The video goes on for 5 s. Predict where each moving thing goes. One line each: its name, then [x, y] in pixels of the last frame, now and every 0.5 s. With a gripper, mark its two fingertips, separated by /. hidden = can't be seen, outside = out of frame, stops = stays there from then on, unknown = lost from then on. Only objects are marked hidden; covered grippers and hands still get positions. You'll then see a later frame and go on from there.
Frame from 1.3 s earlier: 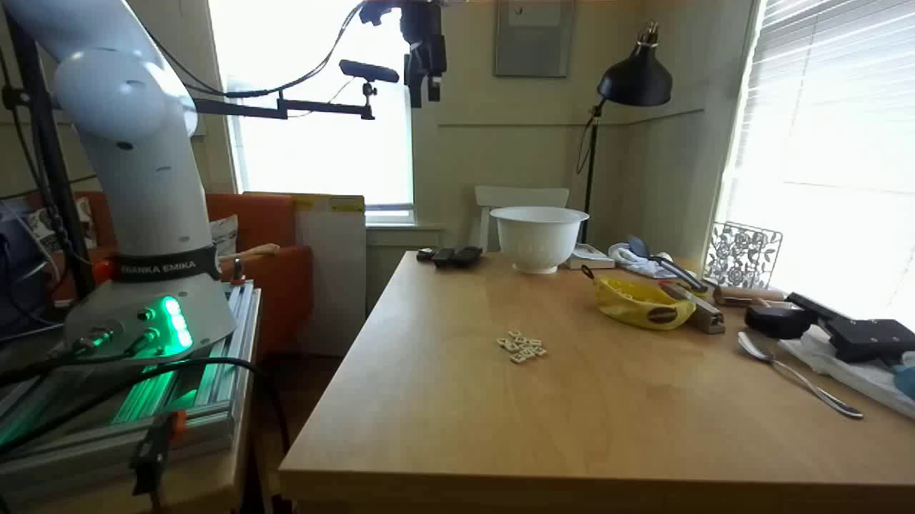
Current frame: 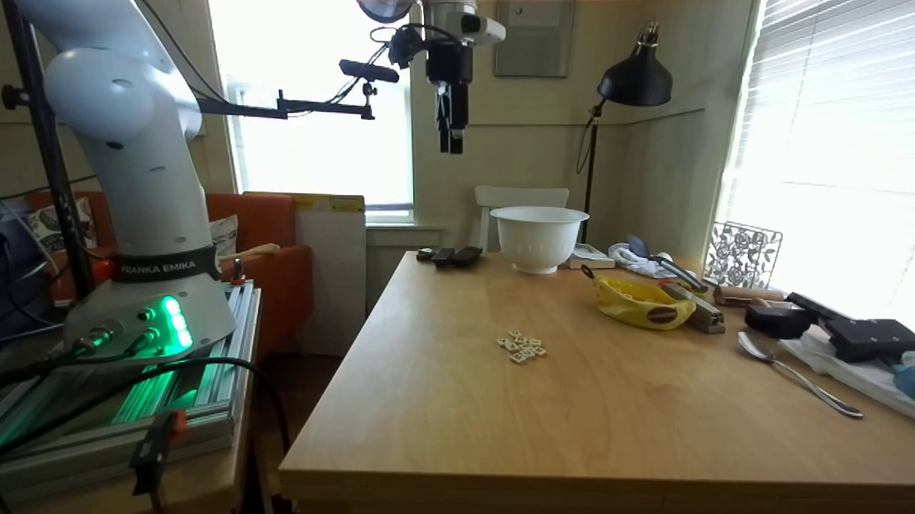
gripper: [458, 154]/[449, 153] [455, 202]/[444, 194] [456, 205]/[446, 197] [474, 237]/[463, 224] [486, 265]/[469, 249] [504, 292]/[487, 273] [505, 296]/[489, 277] [522, 302]/[504, 285] [522, 317]/[514, 309] [519, 323]/[519, 322] [520, 325]/[519, 325]

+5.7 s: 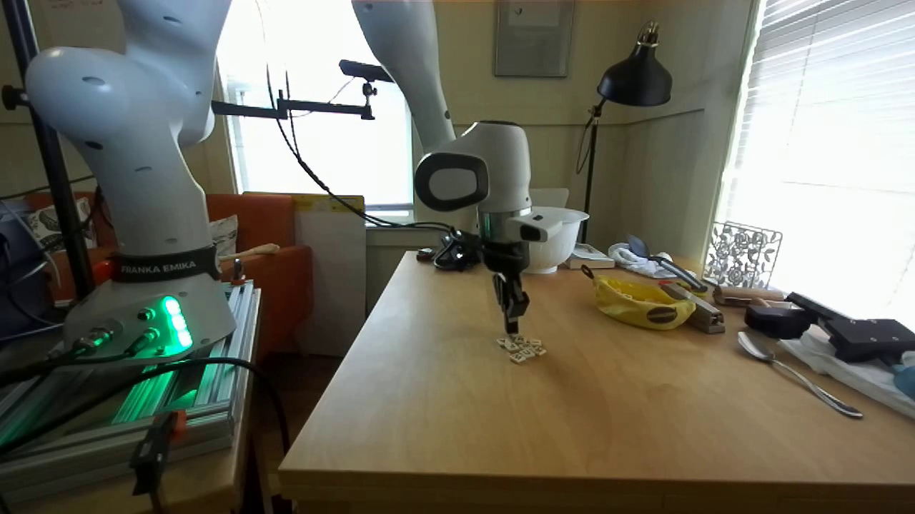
gripper: [513, 330]/[512, 330] [501, 322]/[501, 322] [502, 324]/[501, 324] [503, 324]/[503, 324] [509, 323]/[508, 323] [512, 323]/[512, 323] [513, 323]/[513, 323] [515, 323]/[515, 323] [513, 319]/[512, 319] [523, 312]/[522, 312] [532, 314]/[532, 314]

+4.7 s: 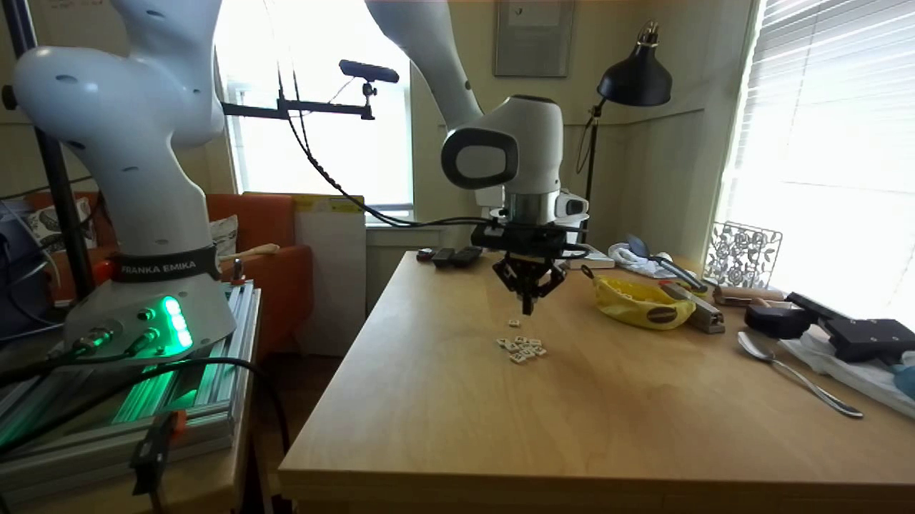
gripper: [529, 312]/[528, 312] [529, 316]/[528, 316] [517, 319]/[517, 319] [505, 327]/[505, 327] [503, 332]/[503, 332] [501, 331]/[501, 331] [502, 338]/[502, 337] [503, 338]/[503, 338] [499, 330]/[499, 330] stops

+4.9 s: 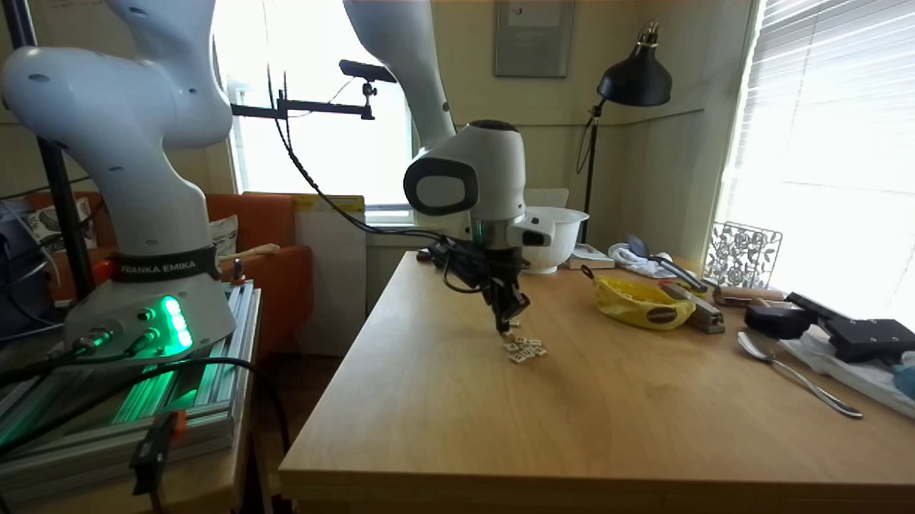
gripper: [504, 329]/[503, 329] [506, 329]/[505, 329] [507, 329]/[507, 329] [516, 331]/[516, 331] [522, 330]/[522, 330] [524, 330]/[523, 330] [523, 327]/[523, 327] [525, 323]/[524, 323] stops

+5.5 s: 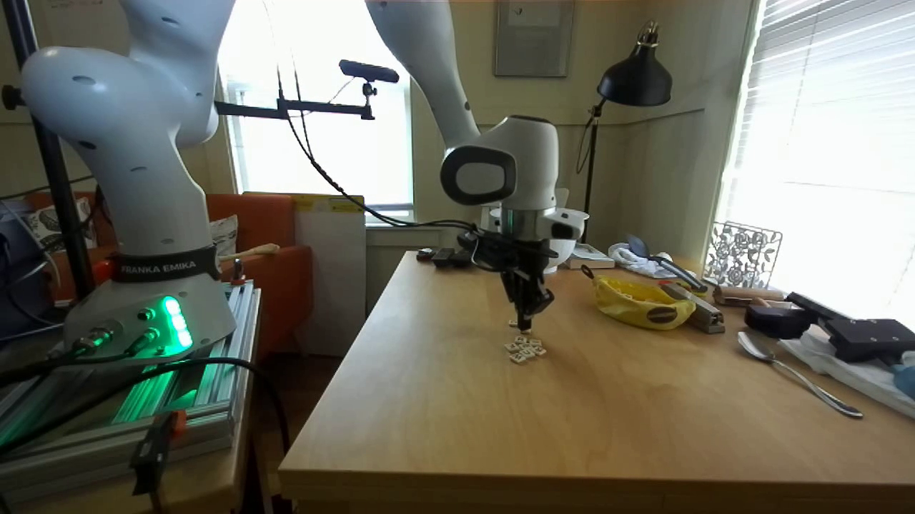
gripper: [525, 328]/[525, 328] [524, 329]/[523, 329] [525, 329]/[525, 329] [527, 330]/[526, 330] [526, 329]/[526, 329] [524, 325]/[524, 325] [525, 319]/[525, 319] [522, 319]/[522, 319] [514, 318]/[514, 318] [507, 321]/[507, 321] [505, 322]/[505, 322]

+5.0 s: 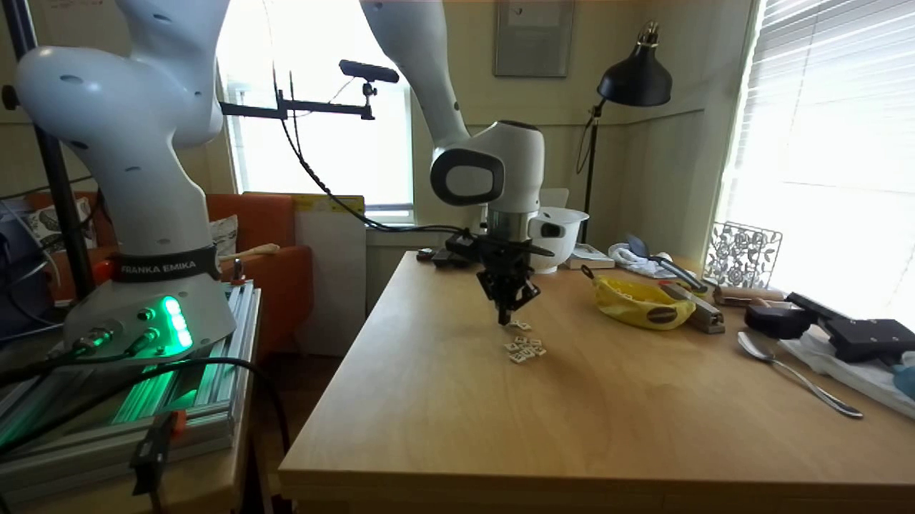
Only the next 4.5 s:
gripper: [505, 322]/[505, 322] [504, 324]/[504, 324] [509, 315]/[509, 315] [525, 309]/[525, 309] [530, 316]/[529, 316] [514, 326]/[513, 326] [512, 329]/[511, 329] [517, 333]/[517, 333] [525, 338]/[525, 338] [526, 338]/[526, 338]

